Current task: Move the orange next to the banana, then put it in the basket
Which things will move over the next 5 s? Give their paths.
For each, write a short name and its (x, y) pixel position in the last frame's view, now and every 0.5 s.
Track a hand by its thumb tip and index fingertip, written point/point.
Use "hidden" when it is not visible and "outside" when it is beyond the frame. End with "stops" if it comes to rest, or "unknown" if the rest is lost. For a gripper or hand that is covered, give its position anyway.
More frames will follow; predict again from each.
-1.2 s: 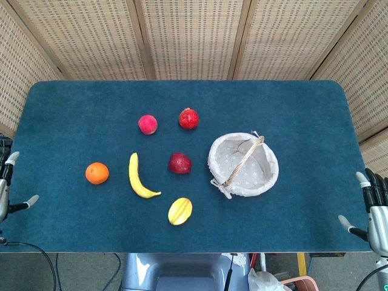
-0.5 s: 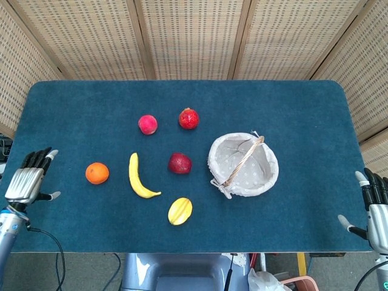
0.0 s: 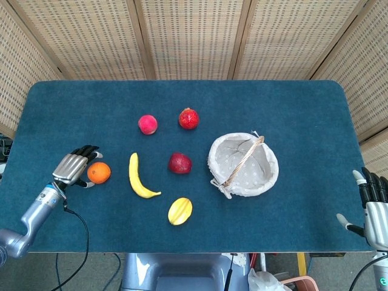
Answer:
orange: (99, 173) (106, 169) (152, 204) (154, 204) (159, 200) stops
left robot hand: (93, 184)/(102, 156) (105, 182)/(112, 157) (144, 212)/(163, 194) (145, 212)/(170, 195) (135, 200)/(159, 175) (89, 181)/(89, 138) (56, 177)/(43, 132) (35, 176)/(12, 130) stops
right robot hand: (338, 215)/(353, 171) (339, 214)/(357, 171) (341, 212)/(359, 169) (344, 212)/(364, 169) (342, 212)/(361, 169) (335, 213)/(349, 170) (284, 204)/(279, 167) (227, 195)/(202, 166) (179, 196)/(144, 174) (170, 205)/(145, 181) (166, 211)/(144, 190)

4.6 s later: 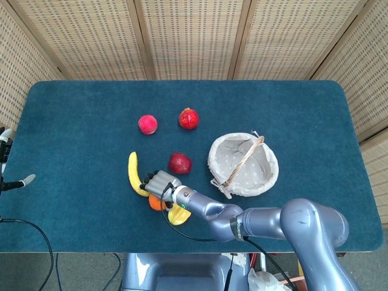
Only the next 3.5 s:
orange: (159, 199) (158, 200) (157, 180) (209, 149) (255, 151) (263, 162) (247, 166) (230, 165)
left robot hand: (35, 175)/(12, 129) (35, 175)/(12, 129) (38, 177)/(16, 131) (42, 178)/(22, 133) stops
right robot hand: (168, 209)/(144, 185) (165, 211)/(143, 191) (163, 193)/(142, 171) (218, 165)/(197, 136) (260, 168)/(246, 136) (267, 177)/(257, 147) (265, 180)/(253, 148) (277, 184)/(264, 145)

